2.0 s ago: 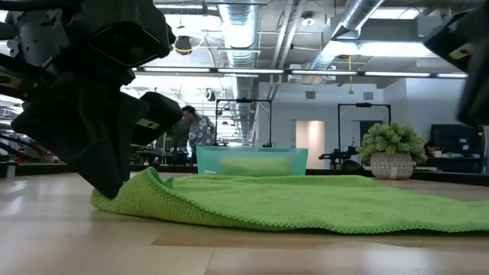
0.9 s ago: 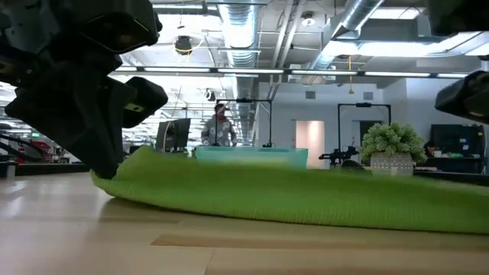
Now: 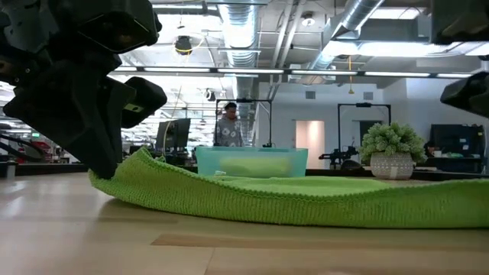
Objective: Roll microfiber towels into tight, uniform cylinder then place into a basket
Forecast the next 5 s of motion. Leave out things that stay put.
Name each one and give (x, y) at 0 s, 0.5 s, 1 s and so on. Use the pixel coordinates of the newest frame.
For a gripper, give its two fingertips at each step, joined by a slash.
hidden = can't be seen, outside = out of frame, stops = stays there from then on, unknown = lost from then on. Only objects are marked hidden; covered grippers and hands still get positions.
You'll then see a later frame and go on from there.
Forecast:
green microfiber towel: (304, 199) (306, 195) (298, 139) (290, 114) (280, 136) (278, 149) (278, 156) (281, 163) (288, 178) (286, 180) (283, 181)
robot's left gripper: (113, 172)/(113, 172) (118, 168)/(118, 168) (100, 110)/(100, 110) (123, 52)/(123, 52) (173, 80)/(173, 80) (195, 96)/(195, 96) (207, 110)/(207, 110) (207, 111)/(207, 111) (206, 110)/(207, 113) (191, 144)/(189, 148) (217, 159)/(216, 162)
robot's right gripper: outside outside outside outside (401, 96)/(401, 96) (388, 136)/(388, 135) (389, 143)/(389, 143) (381, 145)/(381, 144) (369, 148)/(370, 147) (361, 152)/(363, 148) (377, 142)/(382, 130)

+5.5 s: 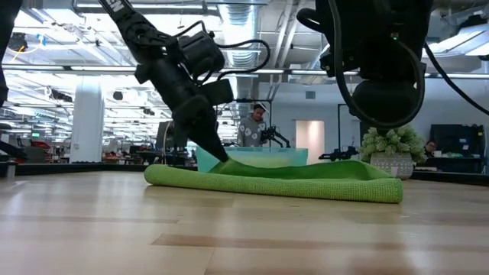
green microfiber towel: (280, 182) (279, 182) (279, 182) (278, 183) (278, 183) (277, 183) (266, 183) (260, 183) (259, 183) (249, 184) (215, 186)
robot's left gripper: (225, 158)/(225, 157) (224, 157)/(223, 155) (224, 156)/(223, 155) (221, 158)/(220, 157) (199, 160)/(195, 160) (176, 178)/(172, 180) (160, 178)/(156, 182) (182, 129)/(179, 131) (237, 168)/(237, 171) (202, 202)/(196, 207) (140, 184)/(130, 190)
robot's right gripper: (382, 136)/(386, 124) (360, 155)/(360, 148) (350, 173)/(351, 167) (352, 169)/(354, 164) (369, 124)/(369, 121) (372, 124)/(372, 121) (367, 125)/(367, 122) (362, 125)/(363, 122) (361, 125)/(362, 122) (360, 125)/(361, 122) (353, 124)/(355, 122)

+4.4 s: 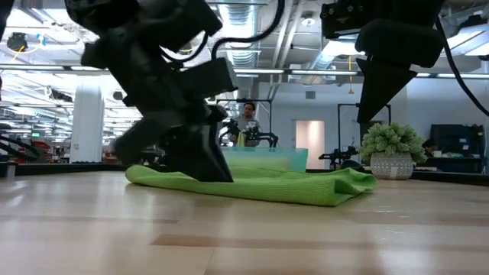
green microfiber towel: (256, 184) (222, 186) (187, 187) (153, 189) (158, 189) (158, 189) (142, 191) (140, 192) (153, 195) (166, 197) (176, 199)
robot's left gripper: (218, 194)/(215, 199) (154, 194)/(144, 201) (129, 144)/(120, 149) (195, 156)/(191, 159) (201, 168)/(198, 170) (200, 187)/(199, 188) (203, 173)/(203, 173) (200, 174)/(197, 176) (183, 169)/(170, 177) (125, 163)/(109, 173) (129, 161)/(118, 173)
robot's right gripper: (360, 125)/(361, 122) (357, 124)/(358, 122) (339, 123)/(341, 121) (331, 120)/(333, 119) (330, 120)/(332, 119) (280, 112)/(280, 112) (241, 153)/(241, 149) (226, 167)/(228, 163) (235, 195)/(236, 189) (277, 203)/(279, 197) (279, 203)/(284, 200)

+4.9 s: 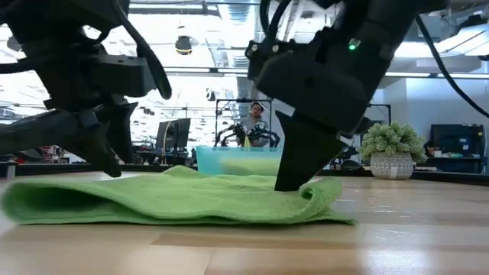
green microfiber towel: (176, 199) (175, 200) (175, 200) (174, 200) (174, 200) (180, 200) (186, 200) (189, 199) (191, 188) (228, 157) (254, 150)
robot's left gripper: (129, 161)/(117, 173) (125, 153)/(111, 165) (102, 106)/(71, 112) (70, 116)/(10, 123) (46, 166)/outside (88, 198)/(39, 221) (81, 206)/(53, 220) (74, 211)/(72, 213) (54, 174)/(53, 174) (83, 61)/(82, 61) (180, 95)/(180, 95)
robot's right gripper: (280, 203)/(285, 199) (257, 156)/(262, 155) (313, 68)/(308, 69) (340, 36)/(322, 44) (343, 66)/(297, 76) (334, 128)/(290, 129) (330, 242)/(288, 212) (304, 232)/(294, 224) (308, 176)/(306, 175) (336, 2)/(332, 5) (326, 110)/(325, 109)

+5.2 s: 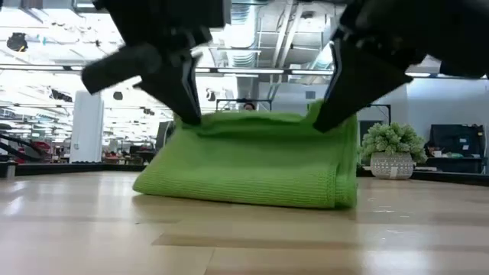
green microfiber towel: (257, 161) (267, 173) (274, 171) (266, 179) (266, 179) (266, 179) (266, 179) (266, 179) (266, 179) stops
robot's left gripper: (191, 120)/(191, 120) (210, 148)/(210, 148) (217, 147)/(217, 148) (221, 142)/(216, 152) (202, 133)/(192, 148) (169, 110)/(151, 127) (171, 87)/(159, 89) (172, 108)/(162, 106) stops
robot's right gripper: (325, 131)/(325, 131) (328, 152)/(328, 152) (340, 157)/(340, 154) (343, 162)/(345, 151) (393, 152)/(391, 139) (364, 137)/(362, 130) (287, 105)/(287, 104) (264, 126)/(264, 126) (244, 167)/(244, 167) (260, 178)/(260, 177) (297, 164)/(298, 164)

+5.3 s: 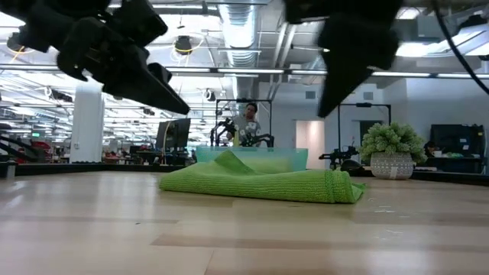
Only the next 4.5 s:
green microfiber towel: (263, 183) (263, 183) (263, 183) (263, 183) (263, 183) (262, 182) (262, 181) (261, 178) (260, 174) (253, 172)
robot's left gripper: (188, 109)/(180, 107) (204, 121)/(206, 115) (220, 143)/(224, 137) (223, 157)/(226, 154) (222, 158)/(225, 155) (229, 167)/(231, 165) (234, 161)/(233, 161) (240, 149)/(239, 149) (237, 140)/(237, 140) (235, 141)/(235, 141)
robot's right gripper: (319, 120)/(319, 119) (380, 120)/(380, 120) (342, 120)/(344, 121) (326, 145)/(333, 151) (321, 138)/(328, 146) (320, 137)/(327, 145) (321, 138)/(327, 145) (321, 139)/(326, 144) (318, 141)/(321, 144) (320, 186)/(317, 180)

